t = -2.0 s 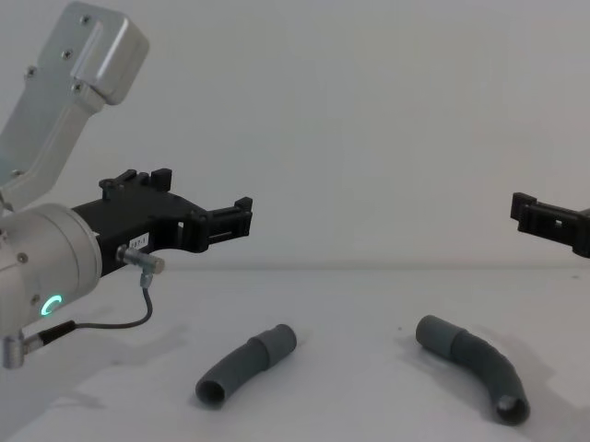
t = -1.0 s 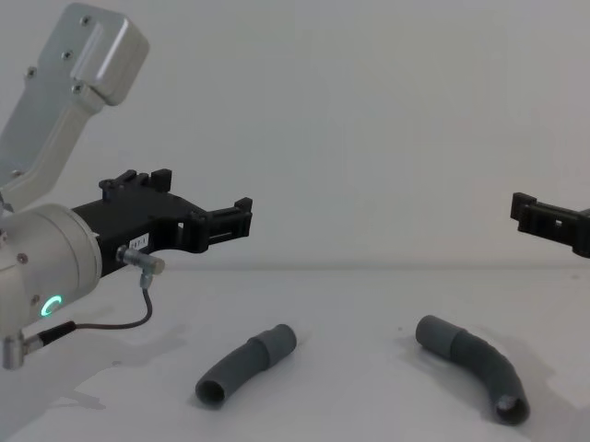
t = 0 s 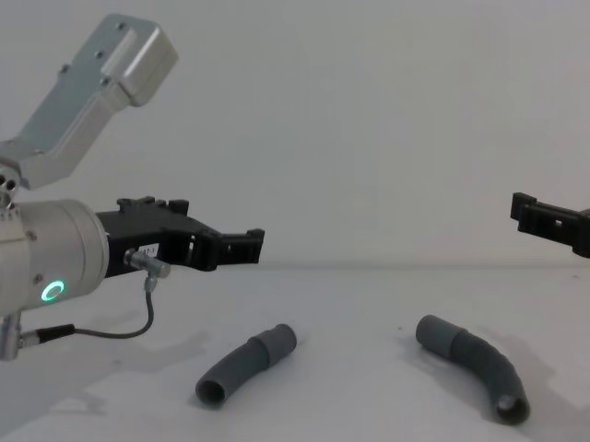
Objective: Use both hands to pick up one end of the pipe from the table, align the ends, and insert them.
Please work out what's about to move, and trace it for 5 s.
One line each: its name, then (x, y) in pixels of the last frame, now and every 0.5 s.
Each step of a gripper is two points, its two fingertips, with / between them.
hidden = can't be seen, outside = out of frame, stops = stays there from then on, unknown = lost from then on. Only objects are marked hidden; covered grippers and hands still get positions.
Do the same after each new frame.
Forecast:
gray corrugated pipe with white connector: (249, 360) (249, 360) (249, 360) (249, 360) (249, 360) (249, 360) (249, 360) (241, 356) (237, 354) stops
robot's left gripper: (187, 208)/(259, 238) (197, 254)/(263, 287) (212, 277)/(275, 311) (224, 292)/(286, 325) (232, 307)/(294, 339) (237, 316)/(300, 347) (229, 328)/(294, 355) (238, 338)/(277, 354) (244, 342)/(268, 351) stops
robot's right gripper: (517, 204)/outside (517, 204)/outside (517, 204)/outside (517, 204)/outside (517, 204)/outside (517, 204)/outside (517, 204)/outside (517, 204)/outside (517, 204)/outside (492, 228)/(569, 207) (459, 291)/(526, 261)

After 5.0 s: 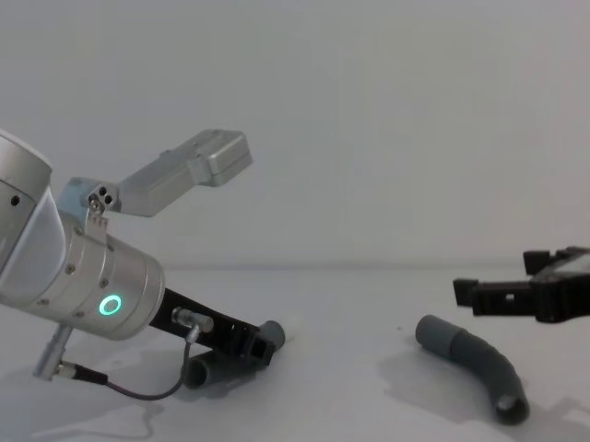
gray corrugated pipe with white connector: (237, 354) (237, 354) (237, 354) (237, 354) (237, 354) (237, 354) (237, 354) (237, 354) (237, 354) (242, 325) (253, 268)
gray corrugated pipe with wide cuff: (479, 361) (479, 361) (479, 361) (479, 361) (479, 361) (479, 361) (478, 361) (474, 361) (471, 361) (462, 329) (452, 270)
robot's left gripper: (244, 342)/(267, 352) (244, 342)/(267, 352) (244, 342)/(267, 352) (244, 342)/(267, 352) (244, 342)/(267, 352) (244, 342)/(267, 352) (244, 342)/(267, 352) (243, 342)/(267, 352) (244, 342)/(267, 352) (247, 320)/(270, 331) (262, 249)/(284, 262)
robot's right gripper: (459, 291)/(526, 261) (454, 315)/(517, 285) (454, 335)/(518, 308) (449, 353)/(513, 326) (442, 364)/(505, 337) (439, 373)/(503, 346) (441, 373)/(496, 350) (456, 368)/(481, 357) (459, 367)/(479, 359) (448, 340)/(467, 331) (431, 267)/(449, 256)

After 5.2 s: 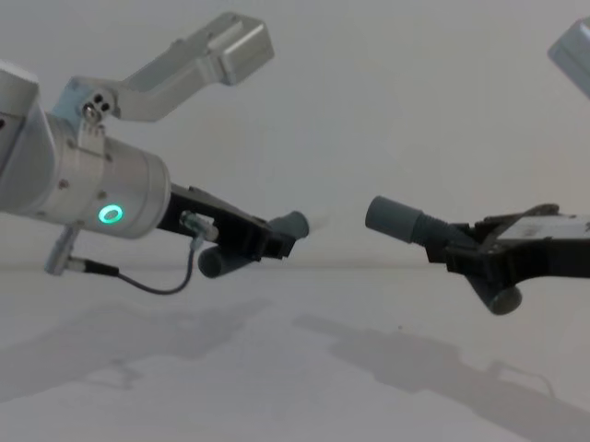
gray corrugated pipe with white connector: (258, 243) (250, 224) (247, 222) (250, 225) (258, 229) (262, 231) (264, 231) (264, 227) (262, 228) (262, 235) (262, 237)
gray corrugated pipe with wide cuff: (448, 245) (471, 238) (478, 241) (477, 244) (471, 242) (464, 236) (458, 234) (456, 237) stops
robot's left gripper: (268, 229)/(289, 242) (261, 209)/(279, 224) (256, 208)/(271, 224) (267, 210)/(279, 228) (276, 216)/(286, 235) (281, 219)/(291, 238) (283, 218)/(292, 237) (284, 214)/(294, 232) (280, 216)/(289, 234) (280, 223)/(289, 242) (285, 224)/(293, 243)
robot's right gripper: (430, 248)/(446, 236) (452, 242)/(464, 226) (465, 249)/(474, 230) (460, 253)/(468, 233) (452, 251)/(460, 230) (445, 243)/(453, 223) (437, 241)/(445, 221) (432, 245)/(440, 224) (432, 246)/(439, 225) (429, 238)/(436, 217) (416, 236)/(422, 213)

